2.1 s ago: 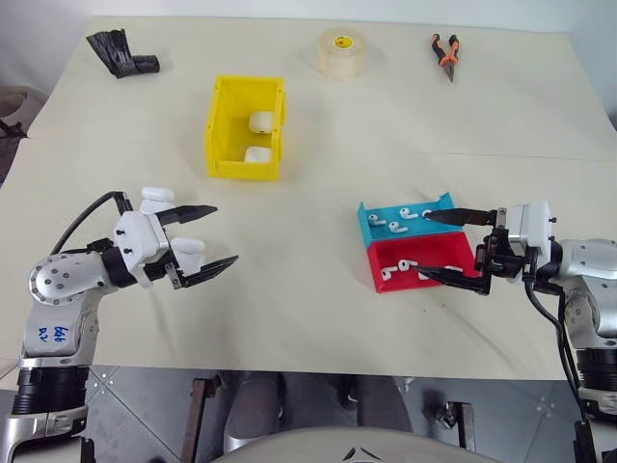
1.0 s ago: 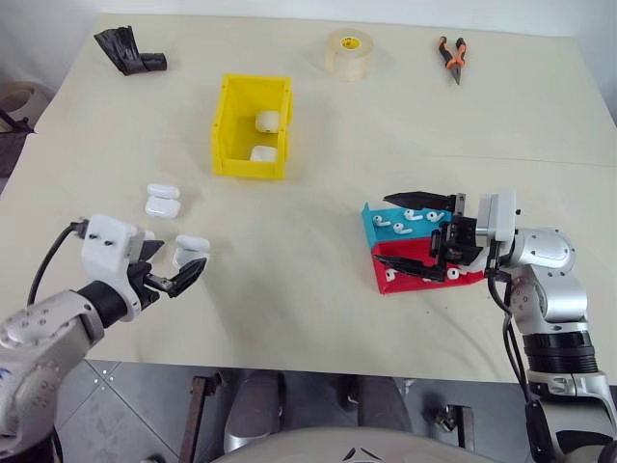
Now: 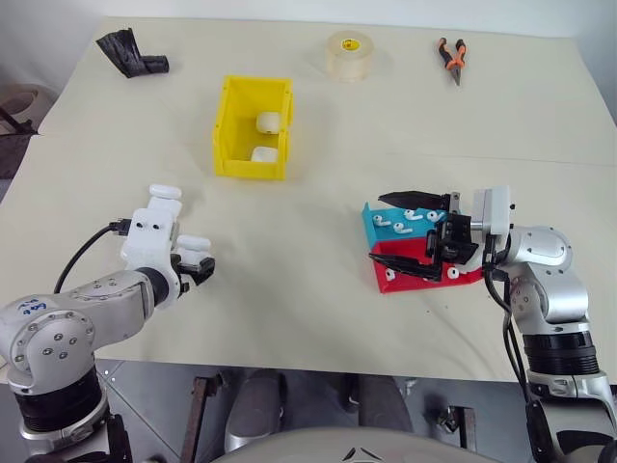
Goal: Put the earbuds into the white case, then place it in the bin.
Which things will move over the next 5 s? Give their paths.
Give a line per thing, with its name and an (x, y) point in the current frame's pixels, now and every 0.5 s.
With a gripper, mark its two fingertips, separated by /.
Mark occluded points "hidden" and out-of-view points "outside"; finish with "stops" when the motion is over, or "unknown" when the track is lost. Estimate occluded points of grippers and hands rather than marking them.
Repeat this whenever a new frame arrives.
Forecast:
white earbud charging case: (190, 255) (215, 238) (259, 223) (332, 246) (353, 274) (354, 279) (353, 277) (353, 276) (353, 268) (351, 255) (348, 243)
white wireless earbud: (455, 273) (455, 273) (455, 273) (455, 273) (455, 273) (455, 273) (455, 273) (455, 273) (441, 265) (405, 245) (369, 225)
left gripper: (172, 258)/(211, 261) (200, 236)/(233, 252) (248, 216)/(281, 247) (325, 229)/(351, 277) (349, 251)/(367, 306) (350, 255)/(367, 311) (349, 254)/(367, 309) (348, 252)/(367, 307) (347, 246)/(367, 299) (344, 237)/(364, 288) (342, 228)/(361, 276)
right gripper: (378, 198)/(368, 255) (387, 192)/(376, 248) (417, 192)/(402, 248) (478, 224)/(456, 276) (465, 241)/(456, 293) (452, 246)/(453, 291) (452, 254)/(452, 286) (451, 263)/(450, 282) (437, 257)/(433, 271) (401, 236)/(396, 250) (366, 214)/(358, 228)

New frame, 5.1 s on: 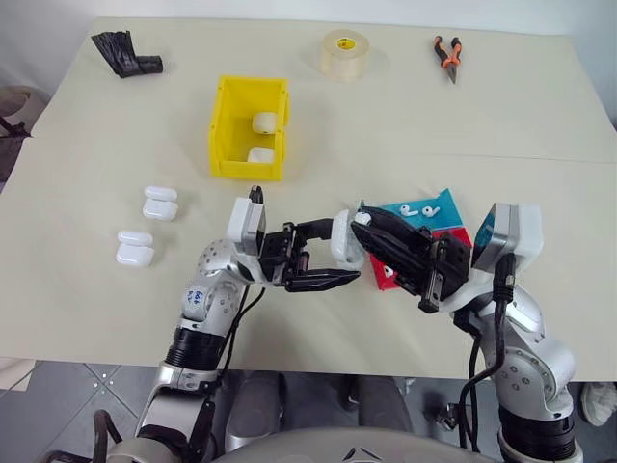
white earbud charging case: (348, 240) (349, 239) (350, 236) (325, 237) (321, 240) (323, 241) (324, 242) (325, 241) (327, 237) (335, 228) (340, 222)
white wireless earbud: (362, 221) (361, 224) (360, 227) (331, 227) (325, 229) (326, 231) (327, 231) (327, 230) (330, 226) (339, 217) (346, 210)
white wireless earbud: (430, 211) hidden hidden (430, 211) (430, 211) (430, 211) (430, 211) (427, 209) (424, 199) (412, 185) (377, 200)
left gripper: (341, 226)/(361, 274) (343, 225)/(362, 272) (344, 223)/(364, 269) (318, 224)/(339, 266) (313, 226)/(335, 267) (315, 228)/(338, 268) (316, 228)/(341, 267) (316, 227)/(342, 266) (319, 223)/(345, 263) (327, 215)/(351, 257) (334, 210)/(357, 251)
right gripper: (359, 209)/(351, 224) (368, 199)/(353, 229) (379, 185)/(357, 234) (454, 211)/(432, 262) (455, 210)/(444, 251) (434, 202)/(435, 232) (421, 198)/(429, 219) (420, 200)/(425, 215) (419, 192)/(421, 204) (409, 177)/(408, 190) (376, 191)/(375, 203)

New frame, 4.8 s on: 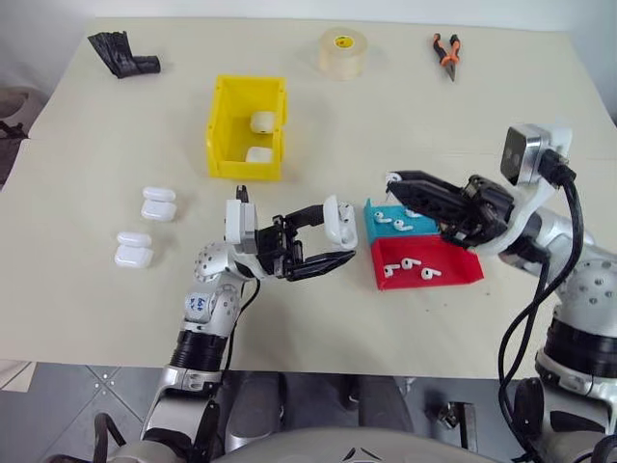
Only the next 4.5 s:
white earbud charging case: (340, 224) (341, 221) (341, 221) (340, 221) (314, 227) (335, 229) (294, 184) (231, 109) (245, 135) (245, 135)
white wireless earbud: (391, 182) (367, 208) (351, 222) (348, 230) hidden hidden hidden hidden hidden hidden
left gripper: (333, 211)/(356, 253) (334, 210)/(358, 250) (335, 209)/(359, 249) (333, 211)/(355, 251) (313, 211)/(321, 249) (333, 212)/(341, 250) (283, 174)/(307, 201) (216, 106)/(254, 120) (226, 114)/(276, 123) (240, 188)/(264, 230)
right gripper: (390, 174)/(389, 185) (366, 199)/(365, 212) (349, 213)/(348, 227) (360, 222)/(360, 251) (350, 229)/(349, 234) (324, 234)/(324, 239) (388, 215)/(379, 235) (417, 182)/(388, 227) (411, 175)/(378, 218) (415, 192)/(393, 240)

